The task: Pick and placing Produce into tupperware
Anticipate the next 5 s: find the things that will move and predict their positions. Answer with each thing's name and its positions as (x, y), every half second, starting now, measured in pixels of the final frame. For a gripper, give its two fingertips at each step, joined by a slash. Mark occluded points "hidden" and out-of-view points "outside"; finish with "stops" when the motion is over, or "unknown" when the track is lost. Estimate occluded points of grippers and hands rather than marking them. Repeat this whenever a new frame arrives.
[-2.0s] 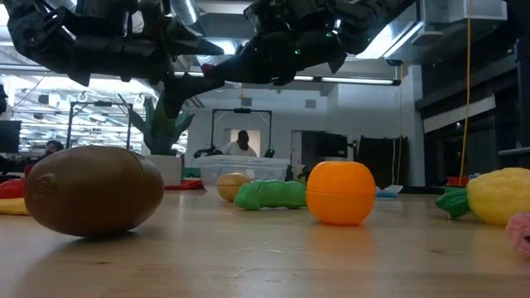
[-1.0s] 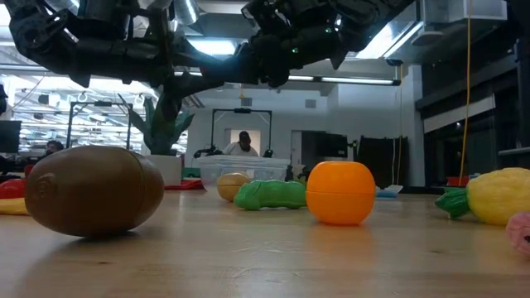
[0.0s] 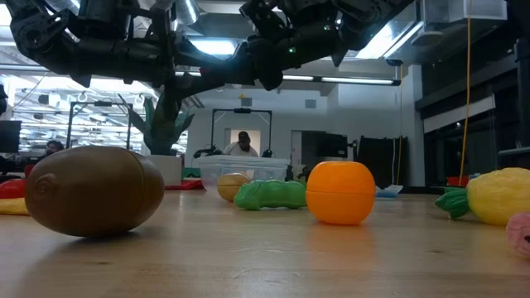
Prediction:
red toy strawberry: (210, 72) (210, 72) (212, 71) (216, 76) (220, 82) (226, 72) (224, 71) (219, 66) stops
robot's left gripper: (225, 79)/(225, 63) (224, 79)/(224, 63) (218, 77)/(217, 60) (215, 81)/(214, 63) (216, 79)/(215, 65) (215, 93)/(217, 77) (216, 90)/(219, 69) (218, 79)/(219, 58) (219, 78)/(220, 57) (219, 77)/(220, 62) (219, 73)/(220, 66)
robot's right gripper: (212, 84)/(213, 82) (214, 86)/(215, 85) (213, 83)/(215, 82) (219, 91)/(221, 89) (216, 89)/(217, 87) (222, 79)/(223, 77) (218, 75)/(219, 74) (217, 70)/(217, 69) stops

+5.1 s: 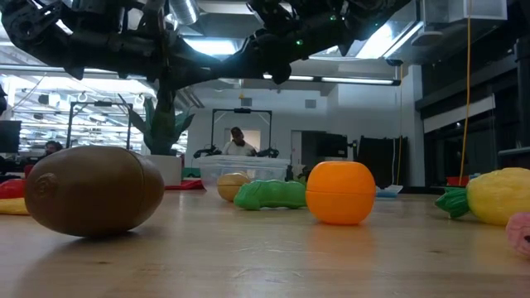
red toy strawberry: (220, 67) (222, 67) (381, 190) (430, 192) stops
robot's left gripper: (219, 73)/(220, 66) (220, 65)/(220, 65) (220, 62)/(220, 62) (219, 62)/(218, 55) (220, 69)/(219, 61) (226, 89)/(227, 86) (226, 113)/(227, 113) stops
robot's right gripper: (217, 71)/(217, 70) (217, 73)/(217, 70) (224, 88)/(224, 84) (248, 113)/(250, 107) (309, 111)/(311, 109) (335, 127)/(334, 127) (345, 137)/(341, 134) (334, 140)/(328, 136) (337, 163)/(324, 158) (338, 181)/(324, 177) (339, 189)/(325, 184)

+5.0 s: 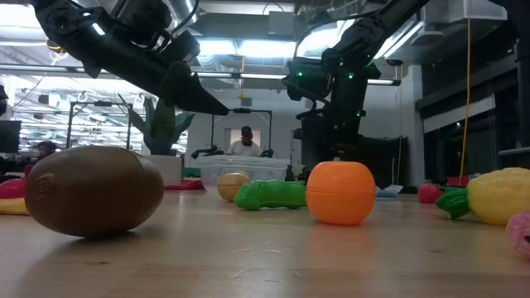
small red toy fruit: hidden hidden hidden hidden hidden hidden hidden hidden (305, 125) (289, 72) (288, 54)
robot's left gripper: (226, 113)/(228, 113) (226, 113)/(228, 113) (226, 113)/(228, 113) (226, 113)/(228, 113) (226, 113)/(228, 113) (226, 113)/(228, 113) (226, 113)/(228, 113) (227, 110)/(229, 110) (229, 105)/(232, 104) (233, 96)/(235, 96) (255, 74)/(256, 84)
robot's right gripper: (339, 189)/(325, 184) (336, 192)/(323, 187) (337, 197)/(323, 192) (340, 197)/(326, 193) (344, 198)/(331, 194) (343, 198)/(330, 194) (340, 197)/(333, 195) (333, 186)/(329, 184) (308, 127)/(307, 127) (284, 69)/(283, 74) (281, 50)/(279, 57)

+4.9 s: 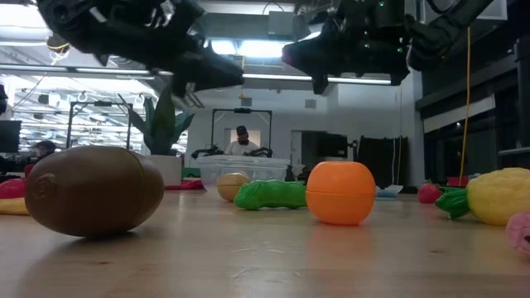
small red toy fruit: (289, 54) (285, 55) (281, 57) (278, 57) (279, 55) (280, 54) (280, 54) (271, 38) (257, 46) (245, 39) (247, 41)
robot's left gripper: (246, 73)/(247, 81) (273, 84)/(276, 98) (272, 71)/(275, 86) (263, 41)/(266, 53) (256, 1)/(246, 10) (247, 26)/(241, 33) (246, 21)/(240, 28) (253, 42)/(249, 56) (254, 39)/(252, 53) (253, 43)/(252, 57) (253, 32)/(253, 46)
robot's right gripper: (285, 50)/(283, 57) (272, 52)/(270, 59) (272, 57)/(270, 63) (276, 52)/(273, 59) (276, 51)/(273, 57) (277, 49)/(273, 56) (277, 49)/(273, 56) (269, 33)/(265, 40) (254, 42)/(251, 48) (243, 33)/(240, 40) (245, 38)/(242, 45)

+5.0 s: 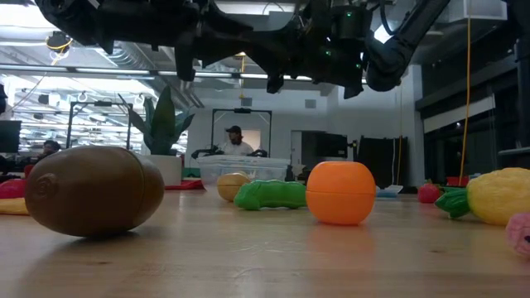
small red toy fruit: (247, 41) (247, 41) (247, 41) (246, 42) (243, 43) (241, 45) (243, 55) (244, 66) (248, 82) (264, 96) (262, 116)
robot's left gripper: (253, 32)/(253, 46) (253, 35)/(253, 47) (253, 37)/(253, 46) (252, 40)/(252, 48) (248, 39)/(249, 46) (247, 42)/(248, 48) (248, 55)/(249, 57) (247, 63)/(248, 62) (251, 88)/(255, 87) (265, 96)/(270, 95) (263, 111)/(267, 110)
robot's right gripper: (245, 38)/(242, 45) (245, 38)/(242, 45) (245, 38)/(242, 45) (247, 32)/(242, 45) (261, 45)/(251, 66) (274, 88)/(269, 104) (314, 82)/(307, 90) (341, 69)/(329, 77) (334, 85)/(327, 92) (334, 88)/(327, 95) (335, 93)/(328, 100)

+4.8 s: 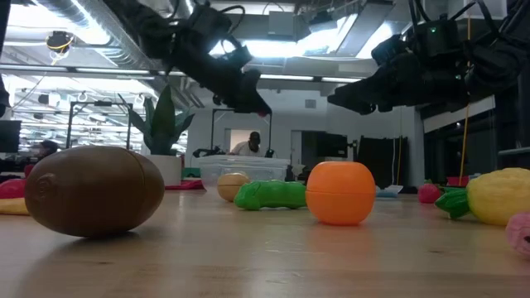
small red toy fruit: (263, 111) (260, 123) (256, 135) hidden hidden hidden hidden hidden hidden hidden hidden
robot's left gripper: (264, 112)/(268, 111) (257, 115)/(261, 114) (257, 135)/(261, 135) (253, 151)/(258, 152) (256, 156)/(262, 158) (266, 137)/(271, 140) (224, 85)/(226, 85) (159, 92)/(158, 88) (143, 98)/(140, 94) (122, 119)/(116, 114) (92, 141)/(80, 138)

